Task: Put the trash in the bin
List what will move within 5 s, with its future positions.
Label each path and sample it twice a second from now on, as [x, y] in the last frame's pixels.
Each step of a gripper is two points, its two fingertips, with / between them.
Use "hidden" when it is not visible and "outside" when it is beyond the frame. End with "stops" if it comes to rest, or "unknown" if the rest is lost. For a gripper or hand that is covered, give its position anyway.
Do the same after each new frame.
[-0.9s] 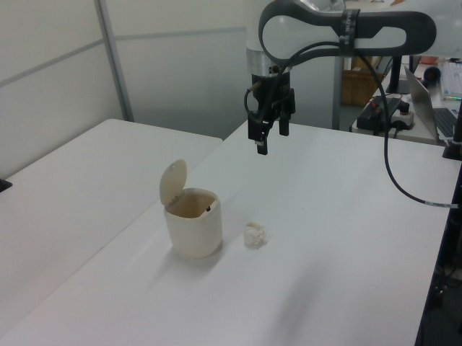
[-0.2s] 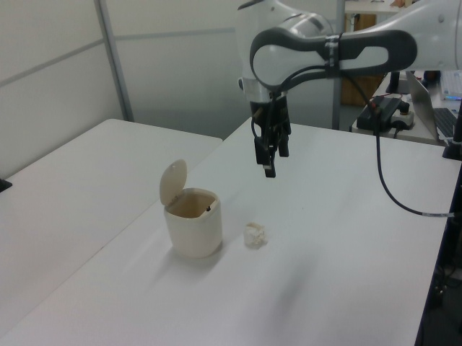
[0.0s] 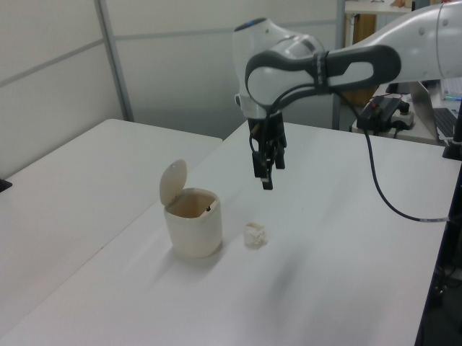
crumpled white paper ball: [255, 234] [255, 234] [255, 234] [254, 228] [244, 197] [218, 179] hidden hidden hidden hidden hidden
gripper: [280, 170]/[268, 189] [274, 198]/[264, 218] [266, 216]/[258, 238] [260, 229]/[256, 243] [249, 202]/[245, 211] [228, 175]/[222, 184] [197, 184]/[187, 199] [229, 183]/[215, 202] [269, 152]/[252, 169] [284, 136]/[267, 155] [285, 136]/[268, 155]

